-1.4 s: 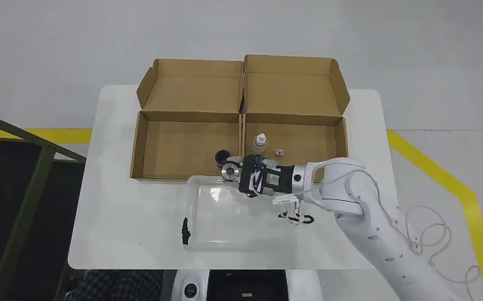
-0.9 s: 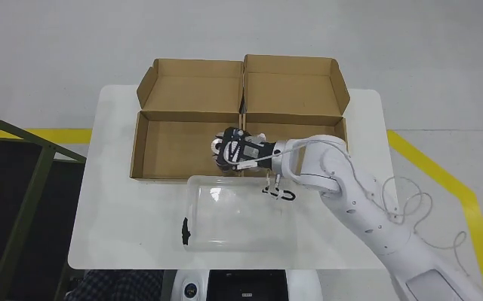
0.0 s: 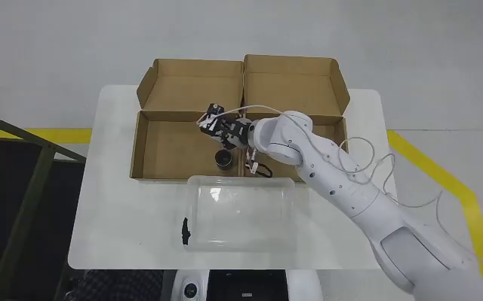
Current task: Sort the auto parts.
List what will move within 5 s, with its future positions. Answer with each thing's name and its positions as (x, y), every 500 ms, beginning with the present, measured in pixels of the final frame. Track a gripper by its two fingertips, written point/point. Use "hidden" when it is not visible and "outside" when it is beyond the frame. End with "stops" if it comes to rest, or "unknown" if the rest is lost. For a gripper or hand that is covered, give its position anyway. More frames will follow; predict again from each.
robot's right gripper: (214, 137)/(220, 124) (216, 137)/(222, 125) (217, 139)/(223, 127) (217, 141)/(223, 126) (204, 139)/(212, 120) (216, 145)/(226, 120) (254, 145)/(274, 112) (301, 157)/(341, 119) (325, 168)/(372, 133) (342, 175)/(393, 146) (342, 175)/(393, 146)

